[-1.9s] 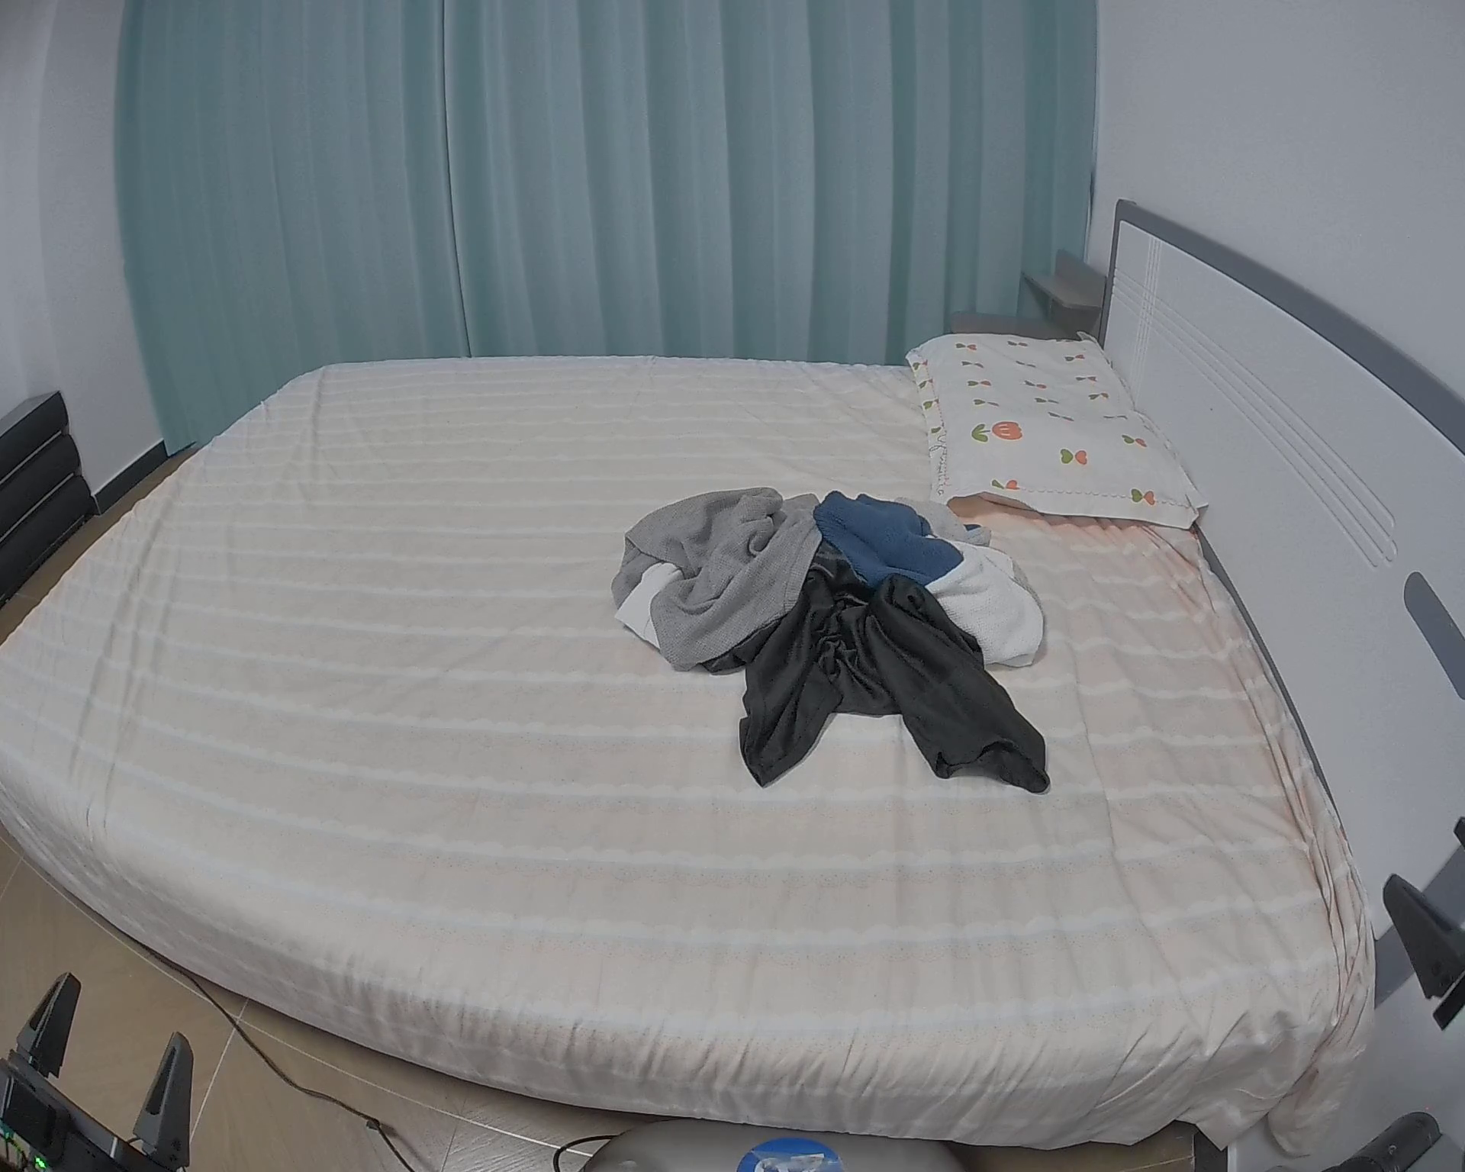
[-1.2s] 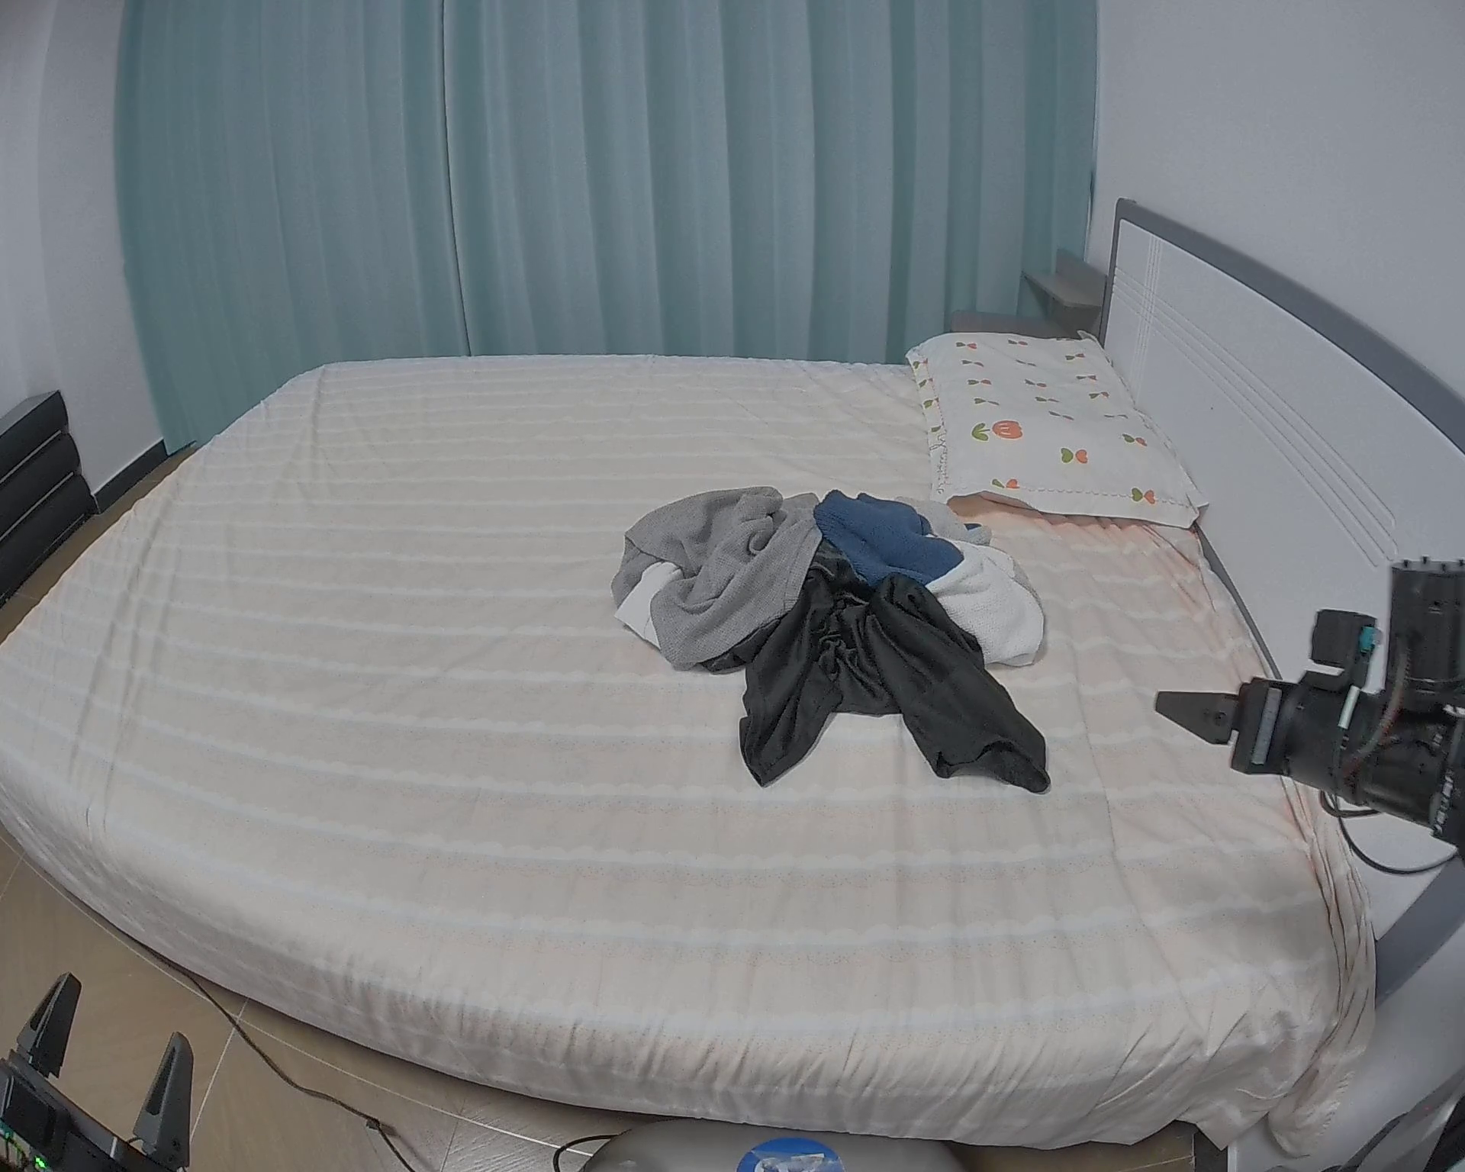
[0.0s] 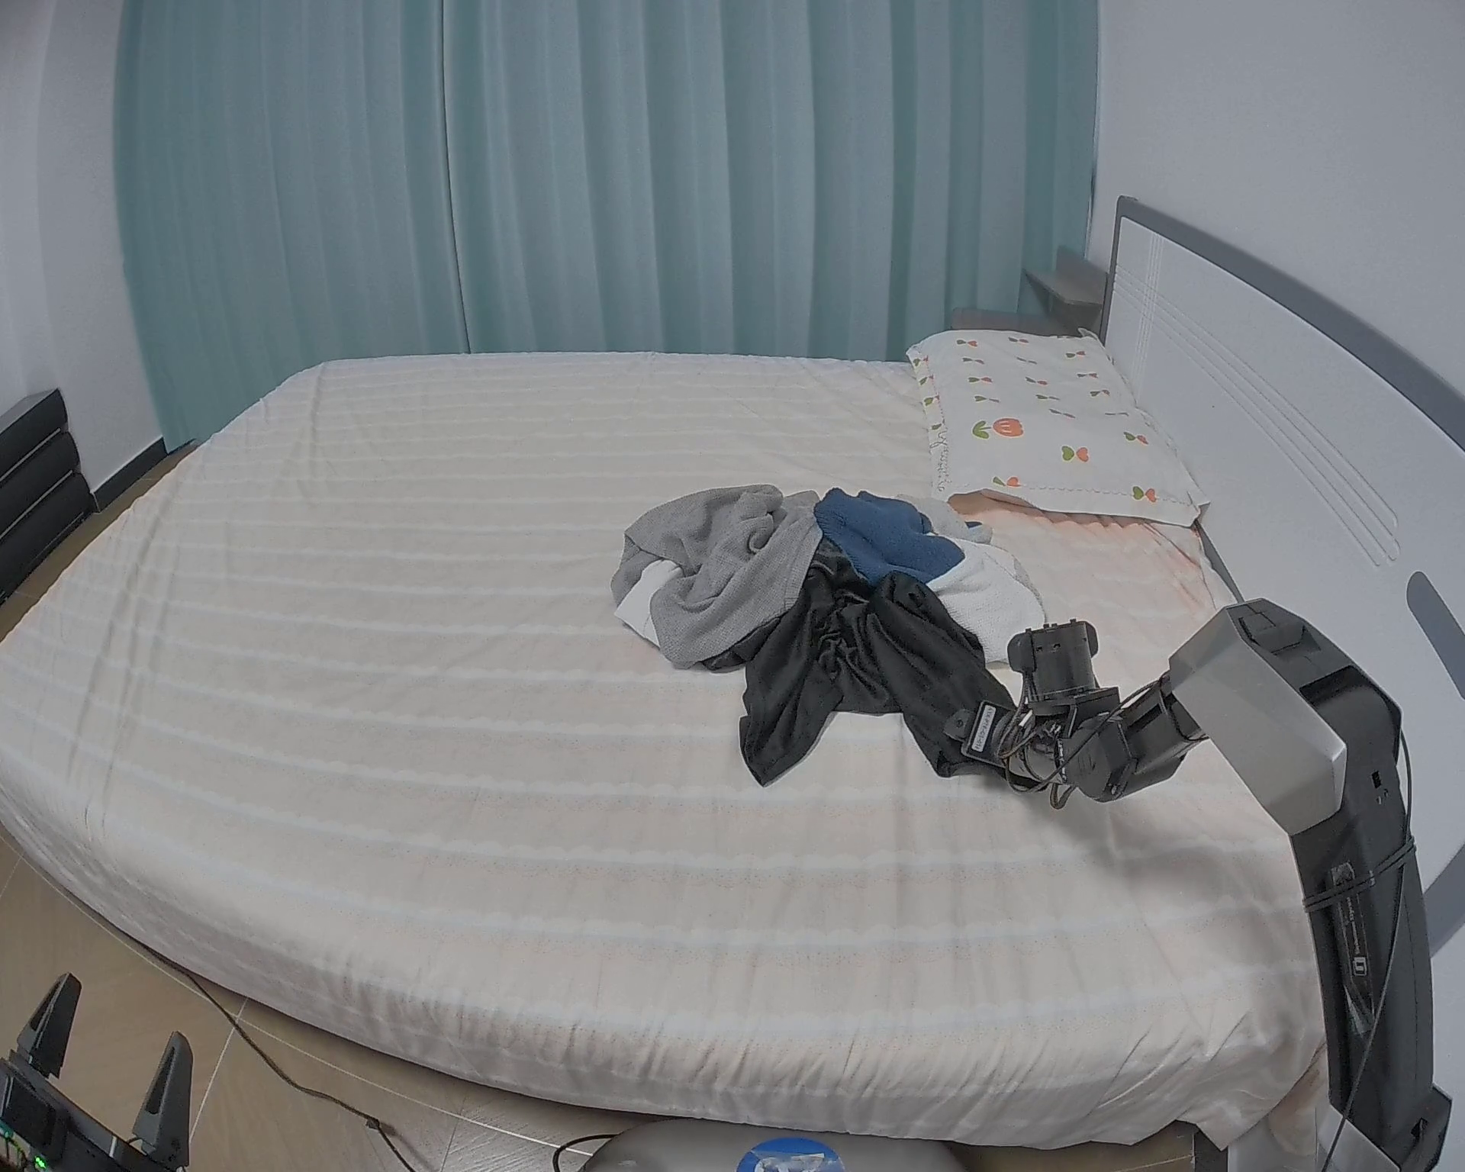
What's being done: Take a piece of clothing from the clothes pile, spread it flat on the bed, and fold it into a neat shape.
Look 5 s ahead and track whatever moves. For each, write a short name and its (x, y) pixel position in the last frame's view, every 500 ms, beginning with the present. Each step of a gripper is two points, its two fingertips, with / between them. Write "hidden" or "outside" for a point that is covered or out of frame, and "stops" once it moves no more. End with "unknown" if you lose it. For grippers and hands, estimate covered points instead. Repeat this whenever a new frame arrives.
black T-shirt: (879, 668) (876, 667) (872, 665) (888, 671) (918, 684) (941, 690) (960, 691) (976, 675) (980, 678) (941, 711) (886, 659)
robot's left gripper: (75, 977)/(178, 1035) (75, 978)/(177, 1035) (60, 964)/(158, 1018) (23, 764)/(104, 822) (312, 756)/(426, 797) (604, 807)/(727, 824) (705, 823)/(820, 835) (709, 792)/(816, 792) (750, 800)/(765, 798) (710, 734)/(716, 732) (610, 569)/(616, 563)
robot's right gripper: (955, 717)/(1030, 743) (980, 730)/(984, 732) (986, 703)/(990, 706) (1012, 586)/(1017, 590) (1038, 572)/(1042, 577) (1073, 539)/(1076, 544) (1093, 517)/(1095, 522) (1117, 466)/(1118, 472) (1128, 461)/(1129, 467) (1064, 523)/(1067, 527) (1049, 357)/(1052, 362)

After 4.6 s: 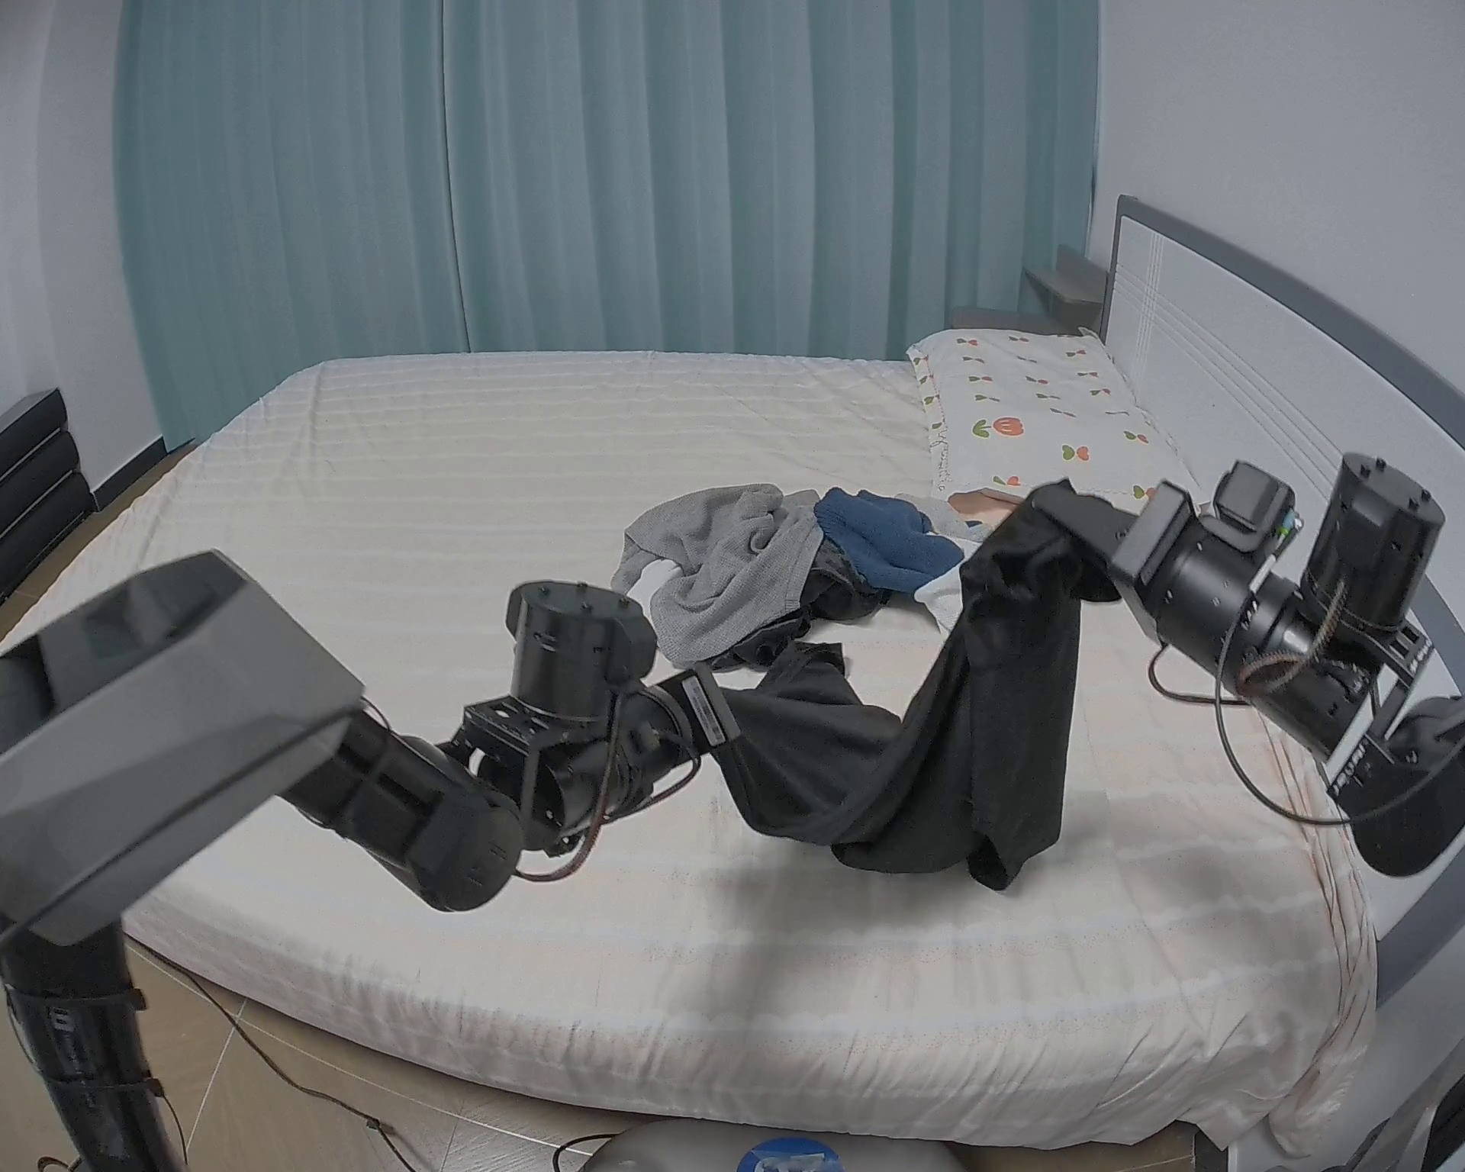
black T-shirt: (932, 719) (875, 681) (838, 757) (828, 777) (822, 787) (826, 779) (841, 769) (850, 766) (842, 753) (820, 734) (809, 732)
robot's left gripper: (702, 699)/(708, 696) (588, 579)/(594, 573) (560, 736)/(566, 731) (565, 776)/(570, 770) (559, 773)/(564, 767) (551, 760)/(555, 753) (540, 751)/(544, 745) (522, 734)/(526, 727) (511, 719)/(515, 713) (481, 693)/(485, 686) (474, 664)/(477, 657)
robot's right gripper: (1050, 484)/(1053, 489) (1042, 413)/(1045, 418) (1008, 593)/(1012, 598) (1013, 647)/(1016, 651) (1013, 654)/(1016, 658) (1023, 639)/(1026, 644) (1036, 616)/(1040, 621) (1037, 601)/(1040, 606) (1044, 575)/(1047, 580) (1056, 534)/(1059, 539) (1071, 519)/(1074, 524)

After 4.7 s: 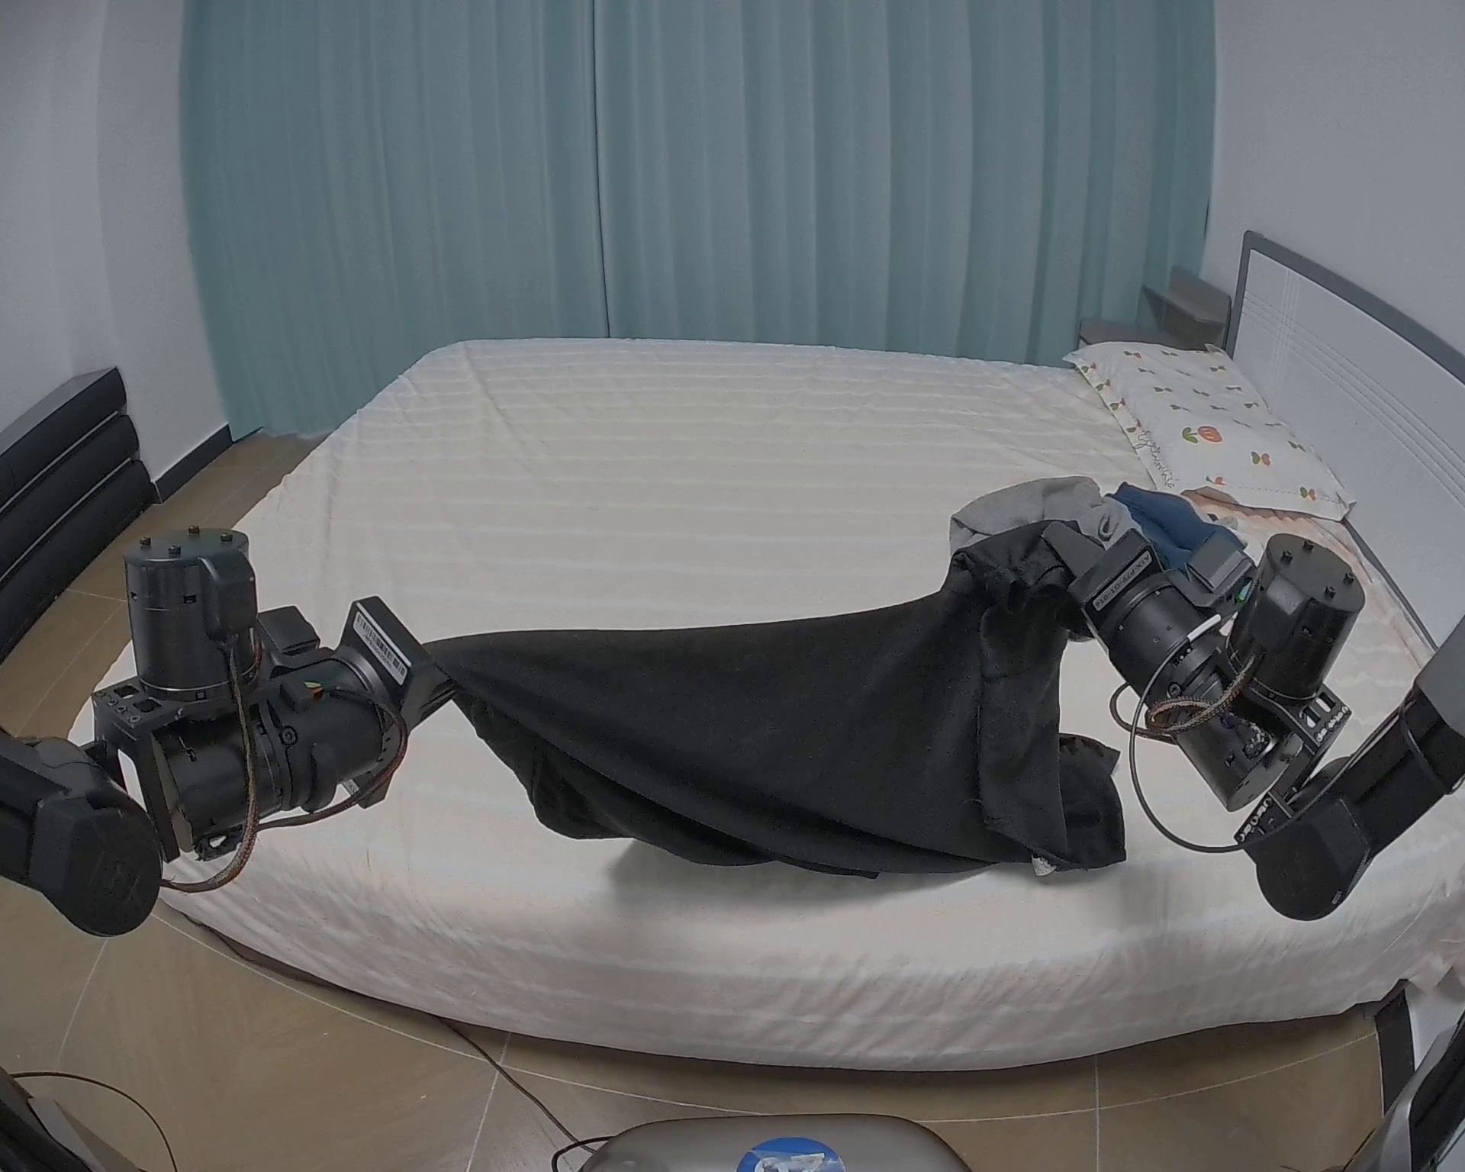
black T-shirt: (810, 728) (808, 736) (813, 682) (818, 613) (813, 629) (804, 665) (799, 711) (799, 771) (799, 830) (799, 842) (799, 842)
robot's left gripper: (473, 665)/(477, 658) (478, 666)/(481, 659) (464, 657)/(467, 650) (403, 531)/(405, 522) (401, 458)/(404, 449) (459, 479)/(462, 472) (510, 532)/(513, 526) (552, 599)/(556, 593) (548, 689)/(602, 615) (515, 699)/(556, 619) (486, 690)/(516, 602)
robot's right gripper: (1061, 521)/(1064, 526) (1086, 538)/(1089, 542) (1156, 545)/(1159, 550) (1327, 249)/(1328, 258) (1180, 214)/(1183, 222) (1113, 284)/(1117, 290) (1072, 331)/(1076, 336) (1021, 436)/(1028, 443) (980, 556)/(1044, 603) (984, 645)/(1049, 687) (977, 656)/(1043, 701)

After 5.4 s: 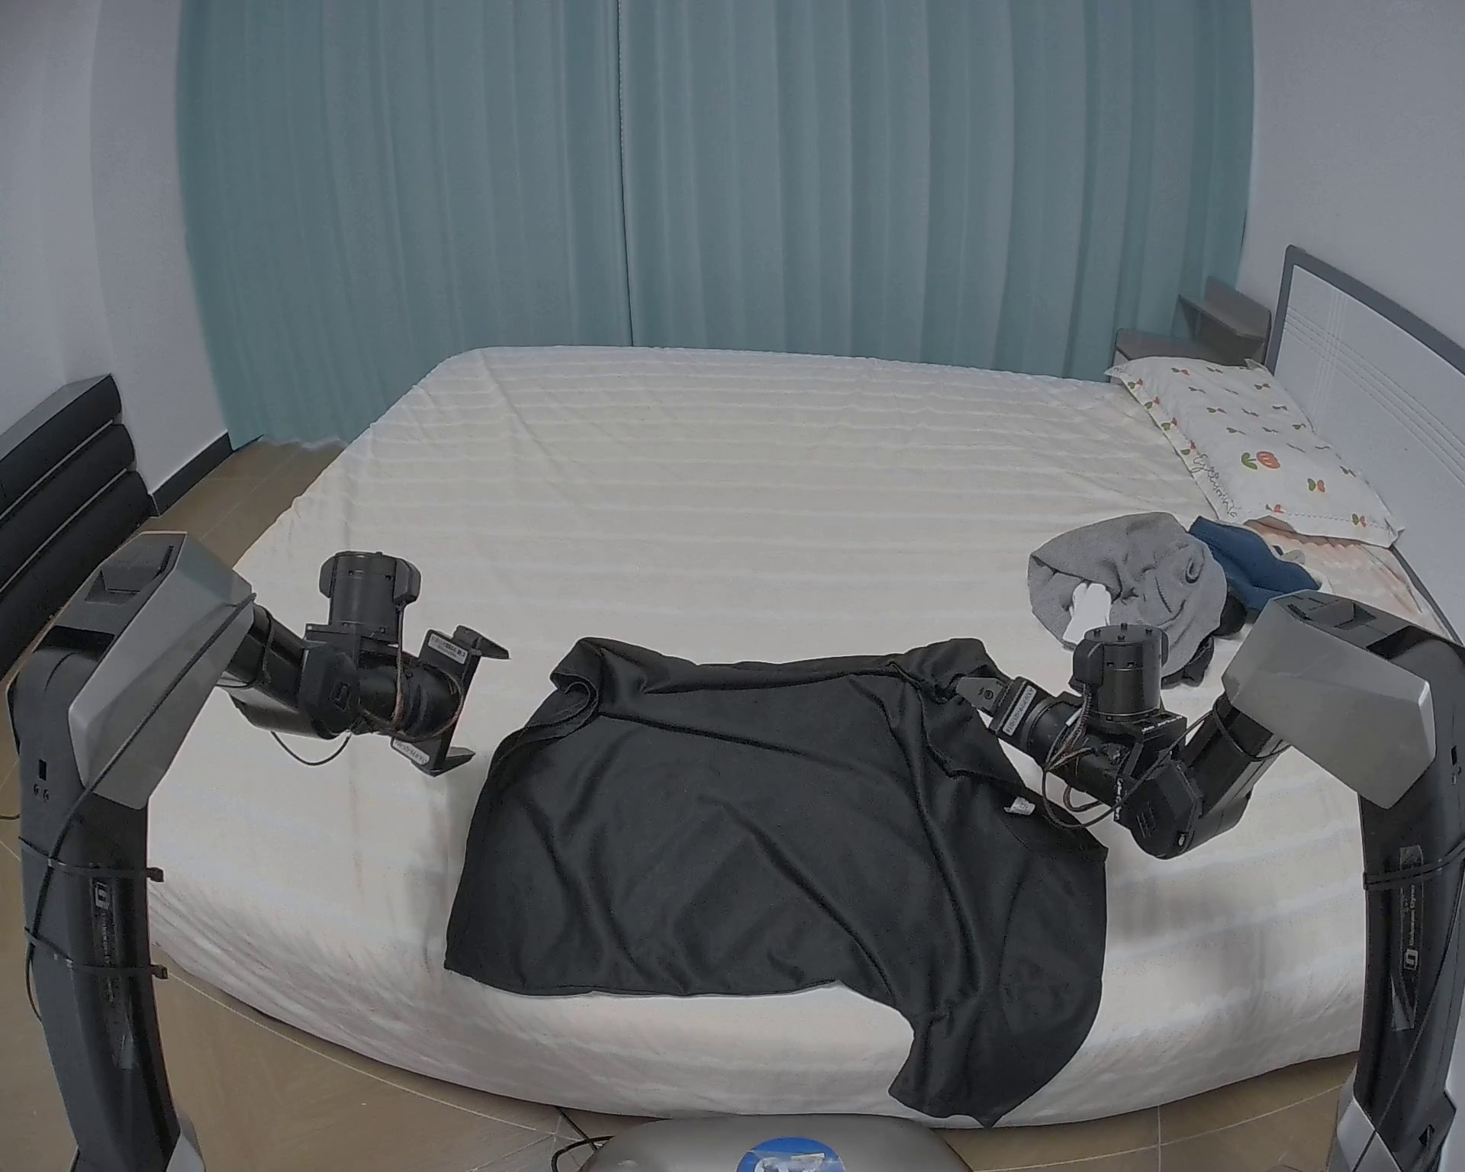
black T-shirt: (799, 842) (815, 845) (852, 847) (852, 847) (852, 846) (854, 842) (855, 841) (856, 840) (854, 829) (852, 817) (852, 809)
robot's left gripper: (473, 749)/(507, 657) (470, 767)/(492, 667) (470, 785)/(494, 685) (469, 786)/(493, 687) (469, 787)/(493, 687) (468, 787)/(492, 687) (469, 791)/(494, 691) (471, 796)/(497, 697) (485, 815)/(521, 719) (512, 885)/(562, 793) (510, 929)/(585, 860)
robot's right gripper: (969, 676)/(1038, 720) (949, 699)/(1022, 741) (958, 717)/(1029, 766) (973, 713)/(1036, 773) (1028, 724)/(1034, 730) (1099, 691)/(1102, 695) (1119, 674)/(1121, 678) (1106, 653)/(1135, 701) (1112, 687)/(1157, 756) (1130, 783)/(1176, 849) (1128, 822)/(1175, 886)

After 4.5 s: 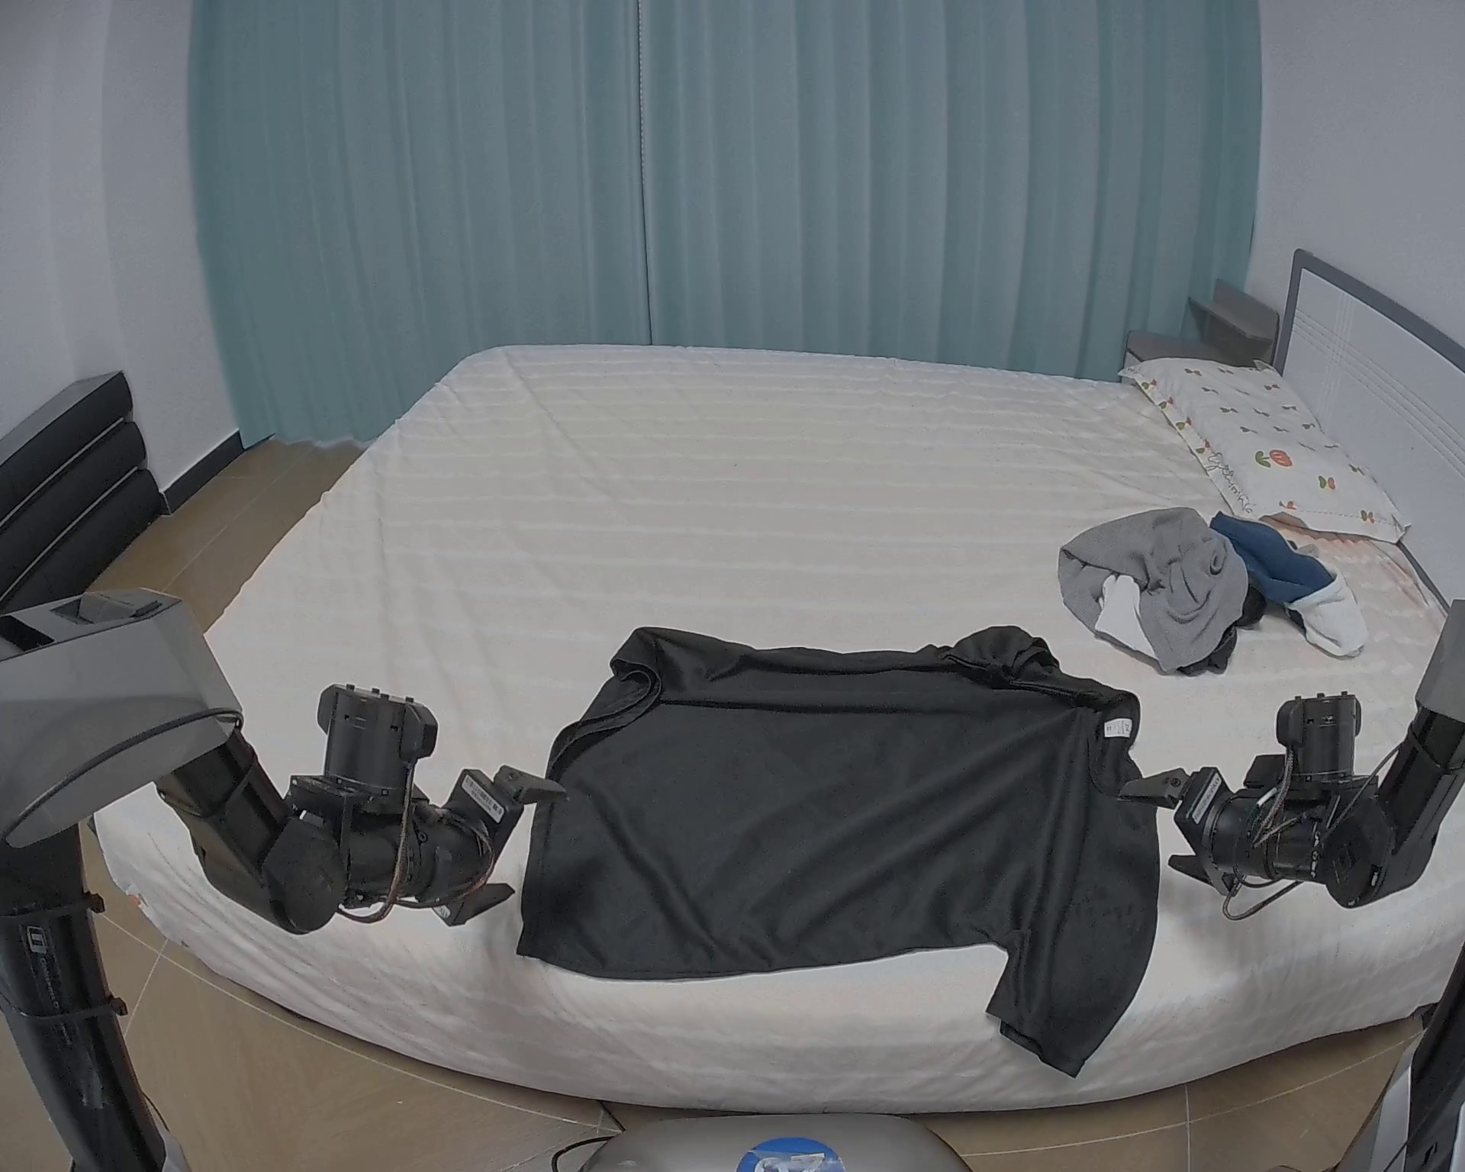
black T-shirt: (852, 817) (852, 809) (852, 801) (851, 794) (850, 792) (852, 802) (856, 814) (858, 823) (856, 826) (854, 829) (858, 879)
robot's left gripper: (512, 885)/(562, 793) (510, 929)/(585, 860) (514, 926)/(599, 870) (534, 919)/(587, 889) (530, 905)/(536, 901) (517, 909)/(523, 905) (488, 917)/(494, 913) (478, 945)/(485, 941) (448, 953)/(530, 899) (460, 917)/(533, 850) (468, 892)/(535, 817)
robot's right gripper: (1130, 783)/(1176, 849) (1128, 822)/(1175, 886) (1124, 846)/(1176, 901) (1118, 872)/(1175, 919) (1095, 895)/(1156, 934) (1100, 914)/(1126, 929) (1149, 949)/(1152, 951) (1163, 968)/(1167, 969) (1134, 901)/(1198, 937) (1131, 814)/(1179, 876) (1108, 814)/(1151, 884)

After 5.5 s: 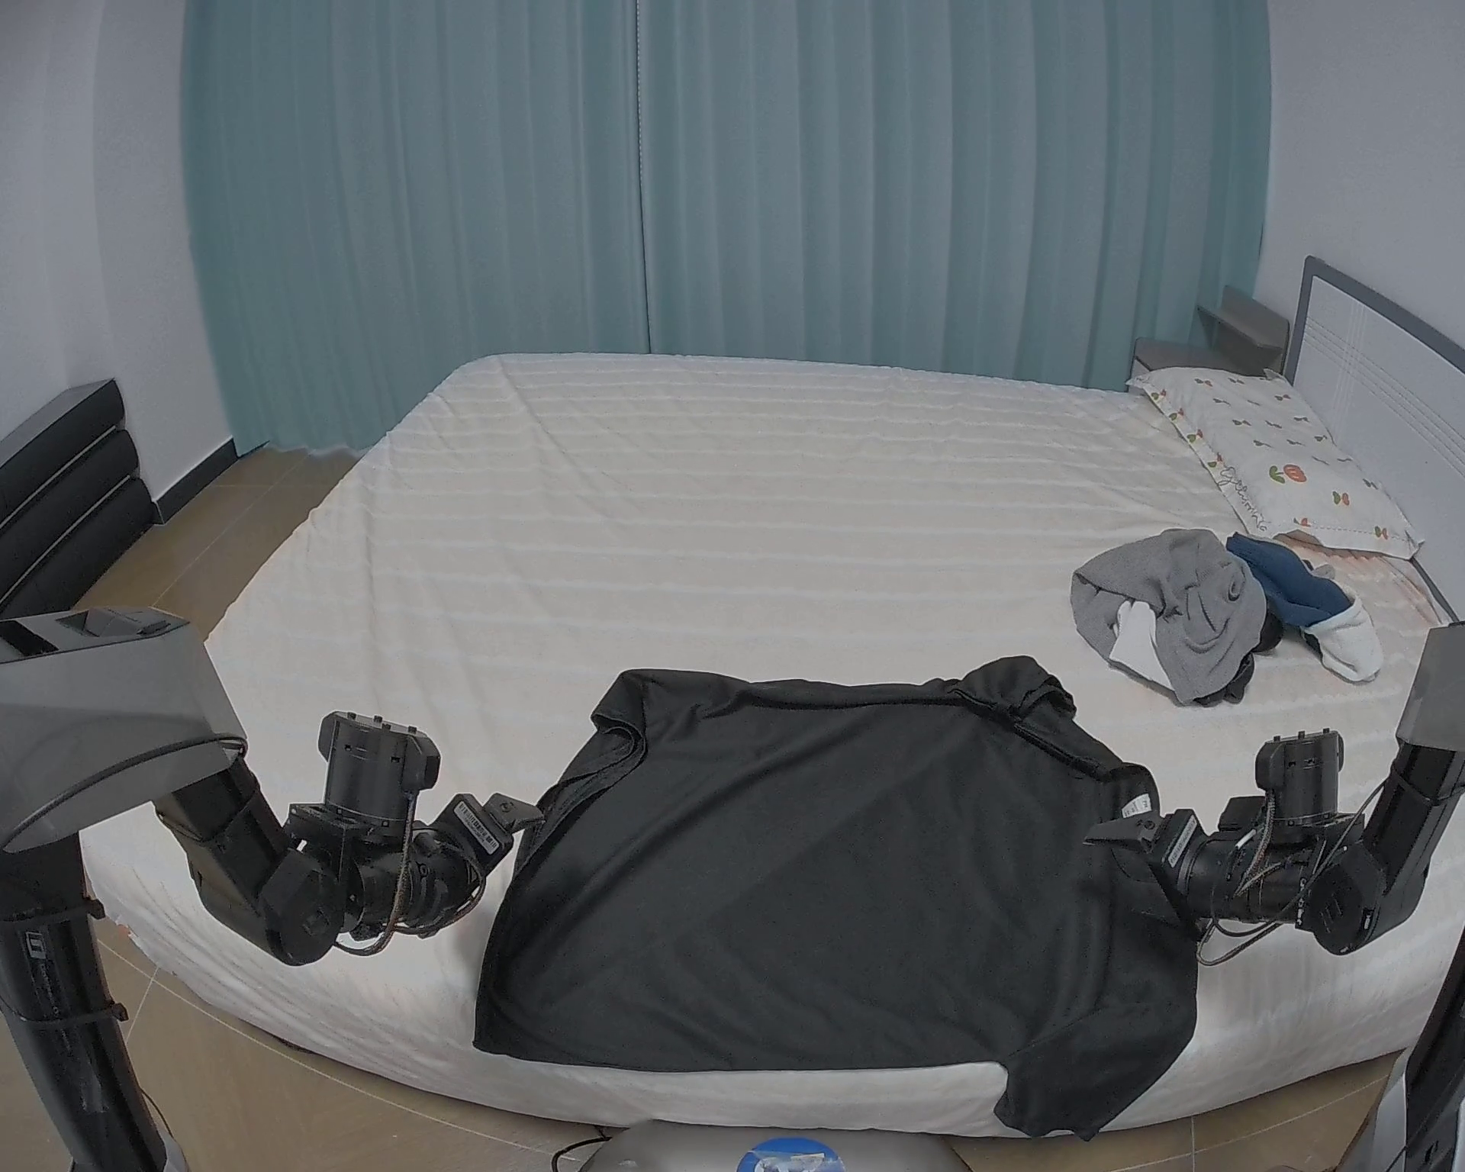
black T-shirt: (858, 893) (858, 927) (858, 929) (858, 929) (852, 925) (842, 917) stops
robot's left gripper: (469, 889)/(536, 815) (483, 835)/(548, 758) (527, 761)/(590, 686) (566, 760)/(629, 692) (593, 746)/(624, 713) (556, 673)/(560, 669) (543, 675)/(548, 671) (482, 697)/(531, 629) (476, 784)/(525, 708) (482, 833)/(526, 750) (483, 836)/(527, 752)
robot's right gripper: (1094, 827)/(1138, 895) (1086, 833)/(1130, 902) (1074, 821)/(1110, 896) (1064, 833)/(1101, 907) (1063, 834)/(1100, 908) (1063, 835)/(1100, 909) (1063, 835)/(1099, 909) (1062, 784)/(1098, 858) (1031, 692)/(1073, 767) (984, 667)/(1033, 735) (989, 664)/(1038, 732)

